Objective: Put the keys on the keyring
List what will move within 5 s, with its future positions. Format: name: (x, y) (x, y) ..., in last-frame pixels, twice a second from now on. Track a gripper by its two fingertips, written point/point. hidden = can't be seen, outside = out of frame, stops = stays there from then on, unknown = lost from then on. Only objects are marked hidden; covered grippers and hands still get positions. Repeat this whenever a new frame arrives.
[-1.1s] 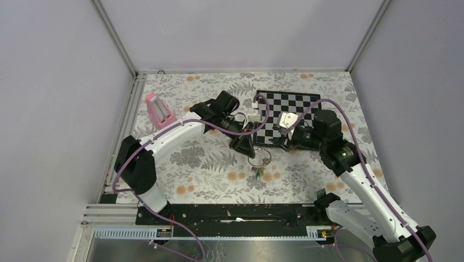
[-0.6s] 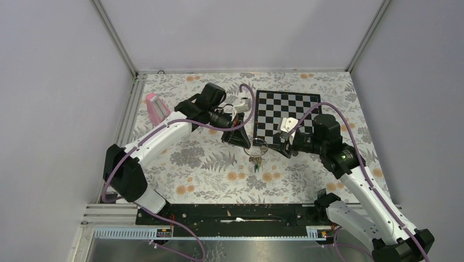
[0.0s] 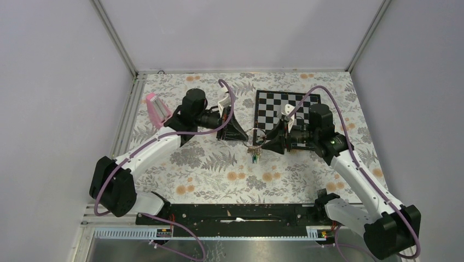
metal keyring with tagged keys: (254, 143) (255, 143) (259, 141) (270, 150) (285, 152) (290, 150) (276, 158) (265, 166) (262, 169) (262, 169) (267, 169)
robot's left gripper: (248, 138)/(248, 138) (249, 138)/(249, 138) (246, 134)/(245, 147) (244, 128)/(244, 146) (236, 120)/(238, 138) (232, 118)/(235, 136) (229, 118)/(231, 137) (259, 144)/(250, 162) (261, 159)/(255, 168) (258, 166)/(258, 167) (253, 147)/(253, 147)
robot's right gripper: (261, 146)/(263, 138) (261, 139)/(261, 139) (265, 138)/(265, 138) (278, 144)/(278, 144) (296, 136)/(296, 136) (297, 131)/(297, 131) (282, 143)/(282, 143) (270, 156)/(270, 156) (268, 158)/(268, 158) (270, 159)/(270, 159) (276, 157)/(276, 157)

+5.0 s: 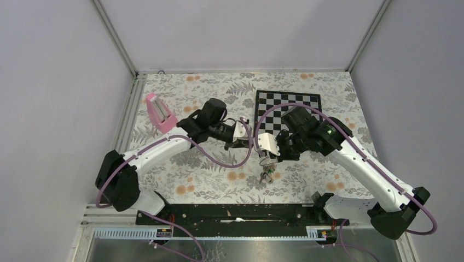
metal keyring with tagged keys: (267, 169) (267, 165) (238, 173) (220, 177) (217, 171) (219, 163) (220, 160) stops
robot's left gripper: (253, 147)/(253, 147) (245, 127)/(244, 142) (190, 90)/(207, 103) (165, 80)/(187, 88) (166, 83)/(188, 92) (170, 89)/(190, 98) (170, 91)/(190, 101) (170, 93)/(191, 103) (171, 89)/(191, 97) (173, 93)/(193, 101) (169, 91)/(190, 98)
robot's right gripper: (276, 157)/(276, 157) (274, 157)/(274, 157) (247, 158)/(247, 158) (221, 169)/(221, 169) (223, 156)/(223, 156) (224, 148)/(224, 148) (228, 143)/(230, 139) (237, 131)/(245, 120) (270, 113)/(287, 99) (287, 110)/(309, 101) (285, 120)/(306, 112)

